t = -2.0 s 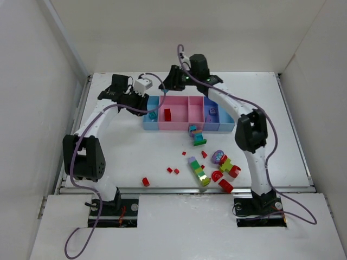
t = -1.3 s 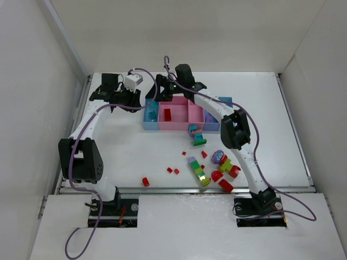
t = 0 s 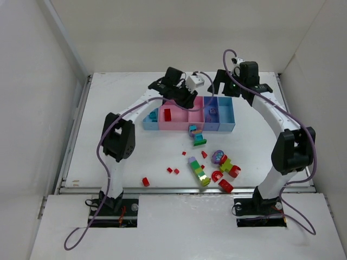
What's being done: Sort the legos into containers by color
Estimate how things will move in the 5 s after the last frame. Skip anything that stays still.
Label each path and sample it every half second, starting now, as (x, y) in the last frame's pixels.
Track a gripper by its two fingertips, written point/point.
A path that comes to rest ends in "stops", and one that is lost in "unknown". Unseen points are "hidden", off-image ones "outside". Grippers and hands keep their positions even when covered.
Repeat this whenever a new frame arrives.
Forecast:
flat green rectangular brick: (200, 142) (200, 142) (200, 142) (200, 142) (200, 142) (203, 147) (209, 154) stops
purple brick with orange print: (196, 132) (196, 132) (196, 132) (196, 132) (196, 132) hidden (191, 131) (183, 129) (182, 130) (181, 130) (180, 128)
teal square brick: (192, 128) (192, 128) (192, 128) (192, 128) hidden hidden (188, 128) (180, 127) (179, 129) (178, 130) (176, 128)
robot's left gripper: (190, 103)/(192, 106) (194, 107)/(203, 119) (173, 77)/(187, 95) (165, 95)/(179, 112) (157, 110)/(170, 126) (152, 111)/(167, 126) (157, 112)/(169, 128) (168, 105)/(173, 125) (177, 118)/(174, 136) (178, 126)/(176, 133) (180, 120)/(176, 138)
robot's right gripper: (209, 89)/(223, 91) (212, 92)/(227, 93) (224, 85)/(242, 86) (213, 105)/(232, 101) (192, 136)/(205, 129) (195, 141)/(202, 137) (195, 132)/(199, 128) (188, 134)/(191, 129) (186, 136)/(189, 130) stops

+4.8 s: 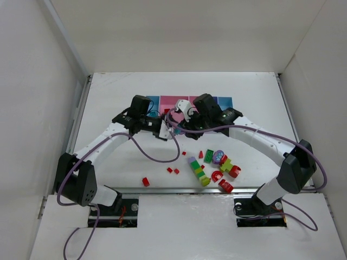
teal oval printed brick: hidden hidden hidden hidden hidden (193, 130) (186, 111) (170, 94) (159, 98) (152, 105) (153, 107)
purple brick with orange print: (181, 131) (178, 123) (175, 116) (173, 111) (171, 115) (172, 117) (170, 116) hidden hidden hidden (138, 103)
teal square brick: (177, 131) (175, 123) (172, 116) (169, 111) (168, 116) (168, 118) (167, 119) hidden hidden hidden (138, 107)
robot's left gripper: (179, 124)/(176, 134) (180, 124)/(178, 133) (176, 120)/(175, 128) (169, 111)/(170, 119) (168, 117)/(168, 124) (168, 118)/(168, 126) (166, 117)/(167, 125) (147, 109)/(152, 114) (117, 108)/(125, 109) (117, 109)/(124, 111) (133, 107)/(139, 111)
robot's right gripper: (186, 135)/(189, 130) (184, 133)/(187, 128) (190, 135)/(193, 130) (197, 135)/(201, 131) (192, 134)/(196, 129) (194, 129)/(199, 126) (188, 112)/(188, 110) (172, 97)/(174, 94) (147, 96)/(152, 94) (145, 102)/(157, 97) (145, 96)/(156, 90)

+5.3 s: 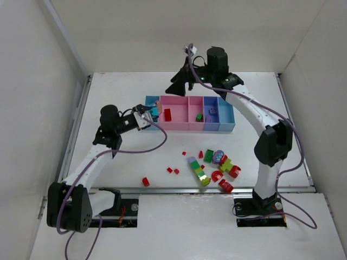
purple brick with orange print: (158, 107) (163, 111) (168, 114) (191, 107) (209, 104) (212, 113) (211, 118) (211, 118) (211, 118) hidden hidden
teal square brick: (155, 111) (159, 113) (163, 114) (156, 112) (152, 111) (152, 111) hidden hidden hidden hidden (147, 118)
robot's left gripper: (155, 108)/(158, 115) (164, 109)/(165, 117) (166, 110)/(167, 118) (158, 102)/(160, 109) (152, 97)/(156, 102) (152, 98)/(156, 103) (149, 107)/(154, 109) (145, 107)/(159, 112) (148, 105)/(155, 116) (146, 150)/(138, 163) (150, 162)/(138, 172)
robot's right gripper: (165, 91)/(170, 82) (165, 110)/(165, 102) (166, 109)/(166, 105) (182, 106)/(184, 104) (210, 96)/(216, 96) (209, 102)/(220, 102) (209, 100)/(221, 100) (210, 100)/(223, 99) (194, 114)/(209, 106) (189, 125)/(203, 116) (193, 135)/(207, 126)

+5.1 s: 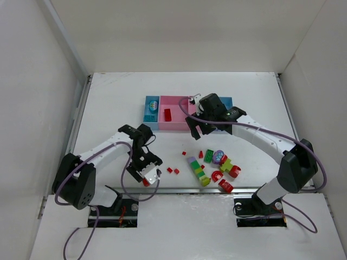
medium red brick: (146, 182) hidden hidden hidden hidden hidden hidden hidden (179, 117) stops
robot's left gripper: (152, 168)/(140, 177) (153, 177)/(144, 184) (155, 181)/(151, 183) (187, 121)/(186, 125) (175, 96)/(181, 111) (159, 100)/(170, 119) (136, 123)/(154, 134) (122, 130)/(137, 130) (113, 134)/(128, 132) (110, 137)/(124, 133) (117, 133)/(132, 132)
robot's right gripper: (193, 135)/(207, 126) (199, 141)/(213, 132) (203, 142)/(218, 134) (203, 123)/(220, 118) (200, 105)/(217, 101) (178, 130)/(194, 121) (162, 162)/(171, 153) (161, 168)/(170, 159) (164, 172)/(171, 165) (166, 170)/(168, 169) (166, 149)/(168, 148)

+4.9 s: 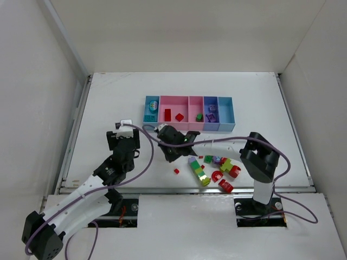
small red piece: (177, 171) (177, 171) (177, 171) (177, 171) (177, 171) hidden hidden (174, 112) hidden (175, 112) (175, 112)
robot's left gripper: (116, 134)/(131, 133) (120, 133)/(136, 133) (122, 133)/(139, 133) stops
robot's right gripper: (167, 158)/(169, 157) (172, 106)/(174, 105) (169, 112)/(183, 109) (166, 147)/(176, 138) (171, 170)/(177, 164) (176, 171)/(176, 171) (171, 123)/(173, 123) (170, 110)/(185, 107) (170, 128)/(185, 122) (178, 155)/(186, 151) (180, 156)/(187, 152)

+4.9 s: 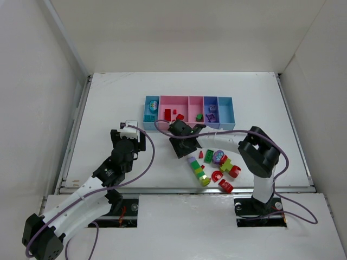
robot's right gripper: (179, 156)/(187, 152) (183, 154)/(186, 153) (183, 154)/(185, 153) (171, 122)/(174, 121) (172, 108)/(185, 104) (187, 115)/(199, 112) (199, 149)/(205, 148) (195, 152)/(201, 151) (196, 151)/(203, 150) (198, 156)/(204, 155) (197, 158)/(200, 158)

